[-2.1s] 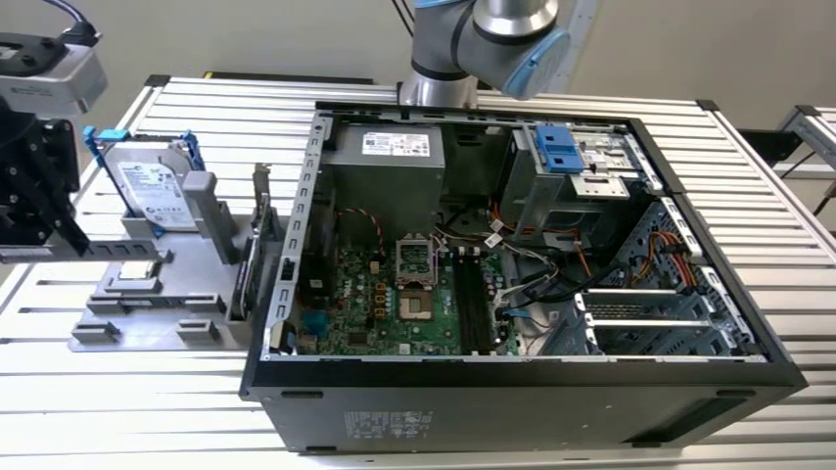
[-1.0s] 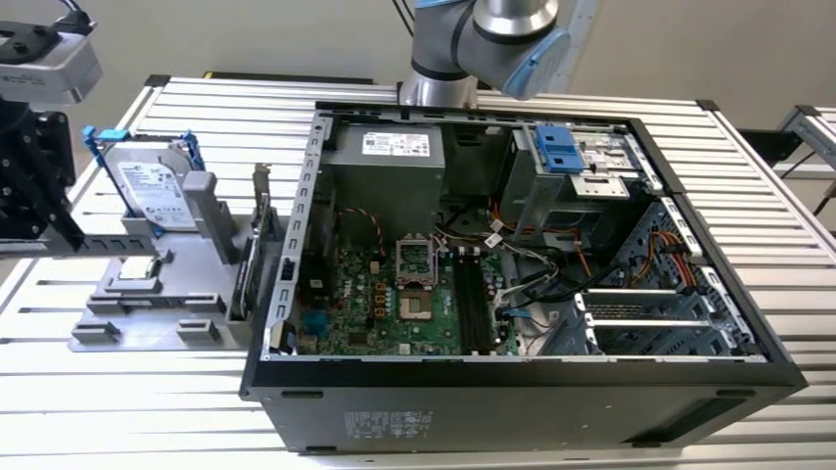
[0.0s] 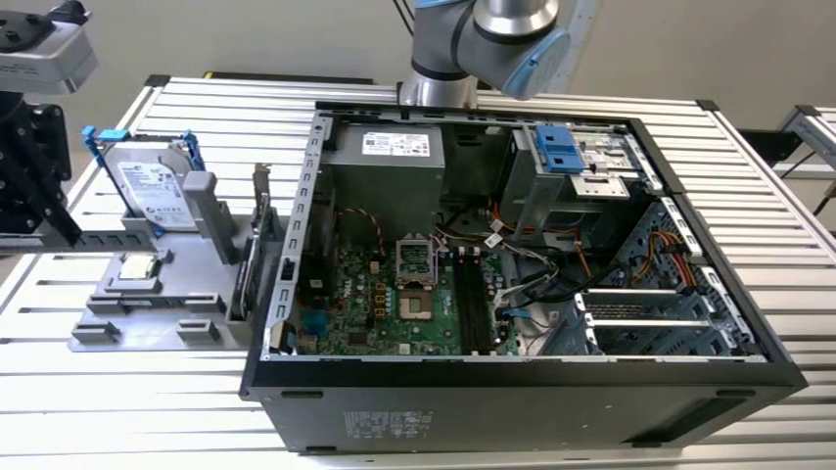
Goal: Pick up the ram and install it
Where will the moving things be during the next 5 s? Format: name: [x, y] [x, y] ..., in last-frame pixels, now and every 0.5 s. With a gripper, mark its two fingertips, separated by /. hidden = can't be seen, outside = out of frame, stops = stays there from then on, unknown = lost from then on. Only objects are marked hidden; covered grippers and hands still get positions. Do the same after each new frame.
RAM stick: [69, 243] [67, 240] [65, 237] [63, 235] [60, 233] [58, 231] [55, 229] [53, 226] [51, 223] [48, 221] [45, 217]
gripper: [64, 241]/[64, 241] [62, 239]/[62, 239] [60, 237]/[60, 237] [58, 234]/[58, 234] [56, 232]/[56, 232] [54, 230]/[54, 230] [52, 227]/[52, 227] [50, 225]/[50, 225] [47, 222]/[47, 222] [45, 220]/[45, 220] [42, 216]/[42, 216]

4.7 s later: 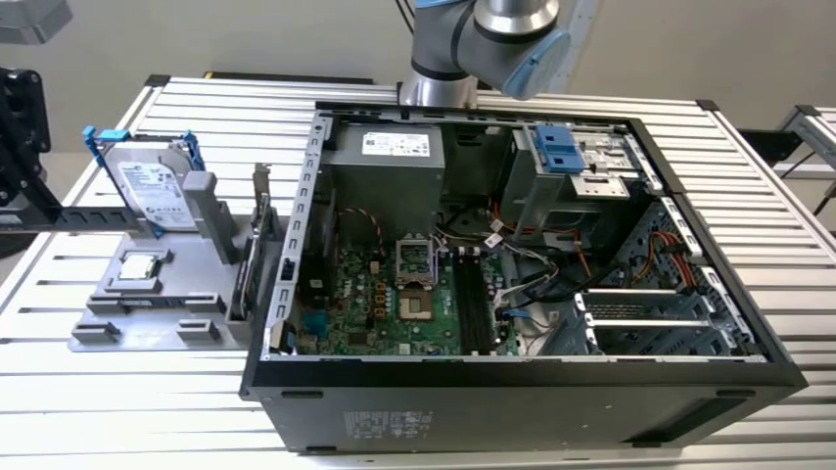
RAM stick: [47, 219] [44, 216] [40, 211] [37, 209] [34, 204] [31, 201] [31, 200] [31, 198] [39, 198] [47, 198] [55, 198]
gripper: [44, 219]/[44, 219] [41, 215]/[41, 215] [38, 211]/[38, 211] [34, 208]/[34, 208] [31, 204]/[31, 204] [28, 200]/[28, 200] [26, 197]/[26, 197] [26, 197]/[26, 197] [34, 197]/[34, 197] [42, 197]/[42, 197] [49, 197]/[49, 197]

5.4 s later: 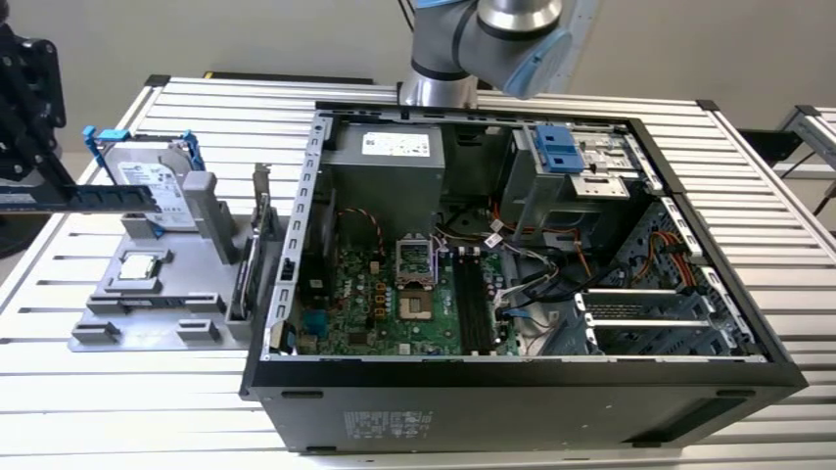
RAM stick: [61, 198] [71, 198] [81, 199] [91, 199] [101, 199] [110, 200] [120, 200] [130, 200] [140, 200] [149, 200] [158, 200]
gripper: [56, 197]/[56, 197] [66, 197]/[66, 197] [76, 198]/[76, 198] [88, 198]/[88, 198] [99, 198]/[99, 198] [109, 198]/[109, 198] [120, 198]/[120, 198] [129, 198]/[129, 198] [139, 198]/[139, 198] [149, 198]/[149, 198] [159, 199]/[159, 199]

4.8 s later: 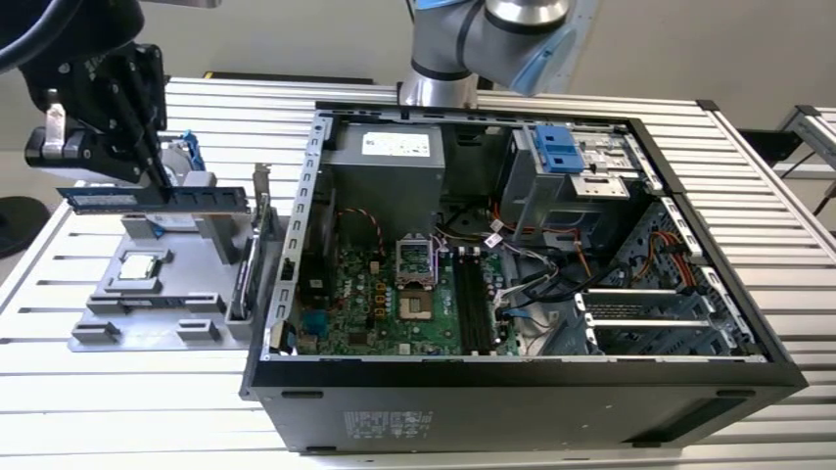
RAM stick: [154, 200] [164, 200] [174, 200] [182, 201] [191, 201] [200, 201] [210, 201] [220, 201] [229, 201] [239, 201] [248, 201]
gripper: [155, 198]/[155, 198] [165, 199]/[165, 199] [174, 199]/[174, 199] [183, 199]/[183, 199] [192, 199]/[192, 199] [201, 199]/[201, 199] [211, 199]/[211, 199] [221, 199]/[221, 199] [231, 200]/[231, 200] [240, 200]/[240, 200] [250, 200]/[250, 200]

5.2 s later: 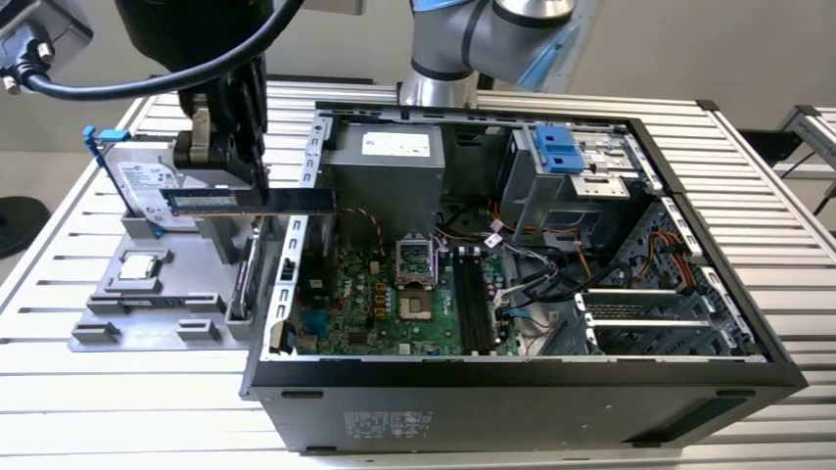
RAM stick: [252, 201] [262, 202] [272, 202] [282, 202] [292, 202] [302, 202] [312, 202] [321, 202] [332, 202] [342, 202] [351, 202]
gripper: [254, 200]/[254, 200] [263, 200]/[263, 200] [273, 200]/[273, 200] [282, 200]/[282, 200] [292, 200]/[292, 200] [302, 200]/[302, 200] [312, 201]/[312, 201] [323, 201]/[323, 201] [333, 201]/[333, 201] [344, 201]/[344, 201] [354, 201]/[354, 201]

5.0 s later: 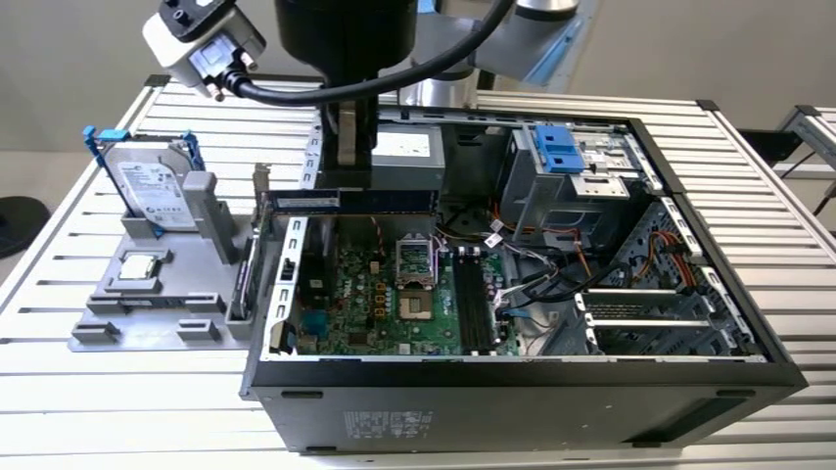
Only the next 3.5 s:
RAM stick: [351, 202] [361, 202] [371, 202] [381, 202] [391, 203] [401, 203] [411, 204] [421, 204]
gripper: [354, 201]/[354, 201] [364, 201]/[364, 201] [374, 201]/[374, 201] [384, 202]/[384, 202] [394, 202]/[394, 202] [404, 202]/[404, 202] [414, 202]/[414, 202] [423, 202]/[423, 202]

